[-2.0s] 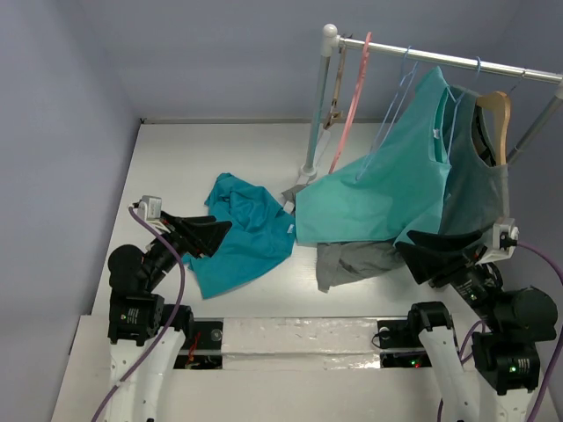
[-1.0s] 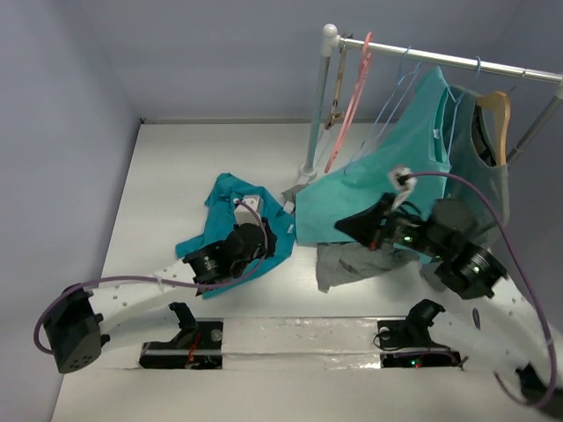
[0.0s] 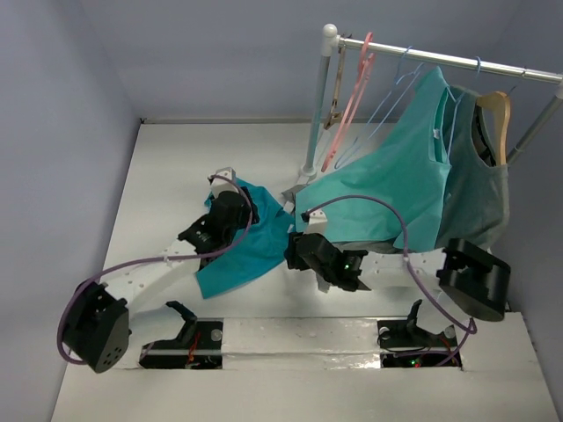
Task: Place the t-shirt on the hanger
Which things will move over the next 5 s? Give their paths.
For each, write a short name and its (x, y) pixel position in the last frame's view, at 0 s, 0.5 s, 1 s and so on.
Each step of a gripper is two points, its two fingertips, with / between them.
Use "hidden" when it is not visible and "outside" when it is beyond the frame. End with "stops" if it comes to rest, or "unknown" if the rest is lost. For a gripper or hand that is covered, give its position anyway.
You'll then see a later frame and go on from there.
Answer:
dark teal t-shirt: (241, 236) (243, 244) (246, 255) stops
robot's left gripper: (241, 209)/(254, 207) (257, 202)/(270, 202) (276, 215)/(289, 219) (283, 228)/(296, 235) (288, 233)/(289, 234) (266, 206)/(267, 206) (237, 236)/(239, 236) (249, 234)/(250, 234) (253, 238)/(258, 239) (254, 238)/(268, 242) (265, 241)/(282, 249)
robot's right gripper: (284, 252)/(297, 250) (279, 253)/(280, 252) (273, 288)/(282, 286) (305, 280)/(316, 279) (313, 283)/(325, 282) (287, 267)/(304, 263) (265, 260)/(284, 253) (262, 257)/(280, 251) (279, 237)/(279, 237) (288, 224)/(288, 224) (290, 219)/(290, 219)

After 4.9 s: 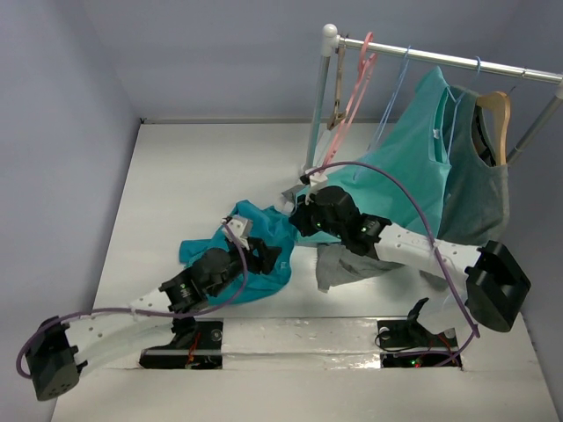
light blue wire hanger: (387, 114) (389, 114) (388, 114) (391, 113) (394, 113) (391, 111) (391, 108) (402, 111) (373, 187) (337, 238) (317, 253)
robot's left gripper: (263, 239)/(280, 247) (265, 235)/(269, 236) (276, 225)/(278, 225) (281, 219)/(283, 220) (274, 218)/(276, 218) (273, 220)/(274, 220) (273, 220)/(275, 220) (274, 220)/(275, 220) (273, 213)/(275, 214) (270, 193)/(272, 193) (261, 184)/(263, 184)
robot's right gripper: (289, 219)/(289, 219) (291, 217)/(291, 217) (287, 230)/(305, 219) (327, 168)/(327, 168) (372, 118)/(398, 120) (388, 115)/(402, 117) (394, 117)/(394, 117) (408, 116)/(408, 116) (379, 196)/(379, 196) (336, 261)/(336, 261) (338, 266)/(338, 266)

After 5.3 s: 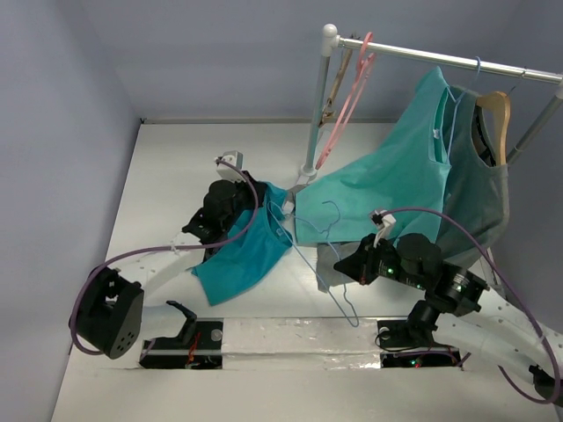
dark teal t-shirt: (244, 244) (242, 242) (235, 236) (226, 222) (219, 210) (220, 205) (226, 205) (228, 208) (226, 214) stops
light blue wire hanger: (316, 254) (301, 247) (276, 235) (251, 212) (225, 188) (221, 179) (237, 184) (239, 189) (234, 195) (229, 194) (228, 192)
robot's left gripper: (264, 183)/(265, 183) (257, 191)/(259, 191) (228, 186)/(230, 186) (212, 177)/(213, 177) (221, 191)/(223, 191) (222, 203)/(229, 204) (216, 178)/(228, 175) (232, 169)/(245, 163) (242, 172)/(243, 172) (235, 174)/(236, 174) (236, 173)/(237, 173)
robot's right gripper: (332, 267)/(332, 267) (312, 264)/(312, 264) (290, 253)/(290, 253) (276, 237)/(276, 237) (245, 196)/(245, 196) (234, 192)/(234, 192) (256, 206)/(256, 206) (256, 210)/(256, 210) (247, 221)/(247, 221) (250, 230)/(263, 219) (260, 239)/(274, 229)

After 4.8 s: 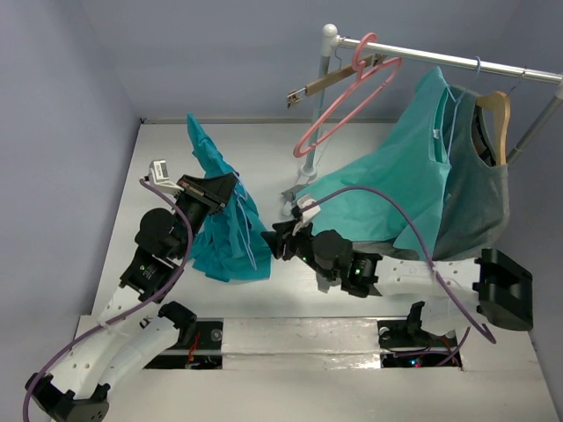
dark teal t-shirt: (225, 214) (225, 214) (222, 210) (224, 215) (231, 227) (238, 241) (240, 243) (242, 244) (245, 245) stops
light blue wire hanger: (228, 192) (228, 192) (222, 183) (221, 184) (230, 198) (241, 213) (244, 216) (247, 219) (259, 221) (267, 223) (267, 225)
robot's left gripper: (235, 173)/(236, 172) (235, 173)/(236, 173) (223, 158)/(224, 158) (223, 152)/(225, 152) (245, 191)/(246, 190) (246, 195)/(247, 194) (248, 198)/(248, 197) (246, 200)/(248, 199) (215, 175)/(228, 166) (227, 172)/(238, 164) (232, 164)/(234, 163)
robot's right gripper: (261, 232)/(271, 225) (261, 243)/(267, 238) (263, 262)/(263, 262) (265, 285)/(265, 285) (262, 290)/(273, 279) (251, 251)/(259, 243) (252, 238)/(259, 233) (256, 231)/(256, 231) (277, 235)/(277, 235) (279, 239)/(279, 239) (279, 242)/(279, 242)

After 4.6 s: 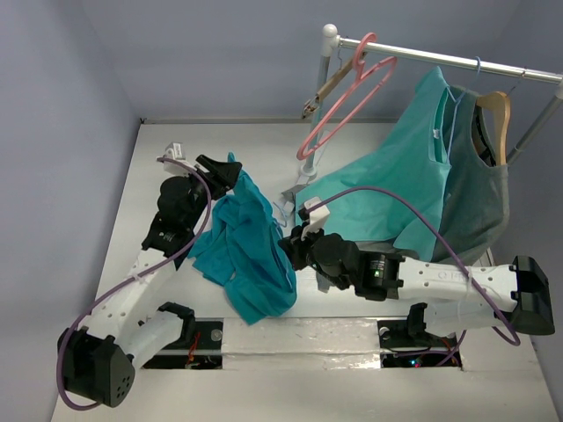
dark teal t-shirt: (247, 246) (248, 247) (249, 248) (250, 249) (252, 250) (256, 249) (264, 251) (288, 259) (307, 240) (336, 200) (360, 170)
light blue wire hanger: (267, 223) (268, 225) (268, 227) (268, 227) (268, 227) (269, 222) (278, 219) (321, 220) (352, 196) (389, 149) (408, 115)
robot's left gripper: (228, 169)/(238, 163) (232, 164)/(233, 163) (227, 168)/(233, 164) (232, 166)/(233, 165) (219, 155)/(221, 154) (206, 136)/(207, 135) (200, 128)/(202, 127) (184, 141)/(207, 132) (193, 160)/(219, 155) (183, 169)/(215, 168) (176, 173)/(210, 176)
robot's right gripper: (279, 240)/(279, 240) (279, 242)/(279, 242) (282, 244)/(282, 244) (281, 245)/(281, 245) (288, 251)/(288, 251) (295, 266)/(295, 266) (304, 257)/(304, 257) (332, 241)/(332, 241) (359, 205)/(359, 205) (399, 152)/(399, 152) (415, 131)/(415, 131)

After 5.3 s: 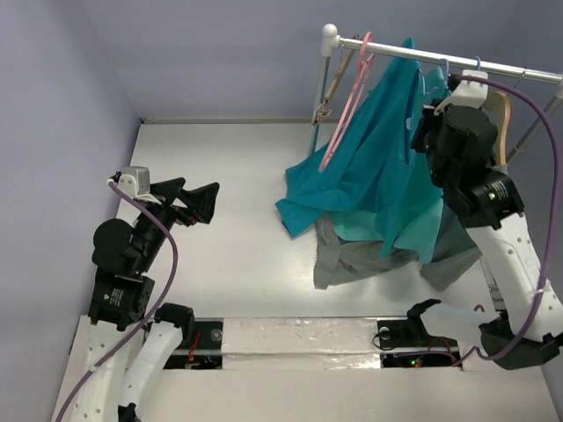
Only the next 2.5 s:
robot's right gripper: (425, 118)/(425, 118) (423, 110)/(423, 110) (428, 101)/(428, 101) (418, 108)/(418, 108) (417, 122)/(453, 129) (419, 218)/(443, 205)

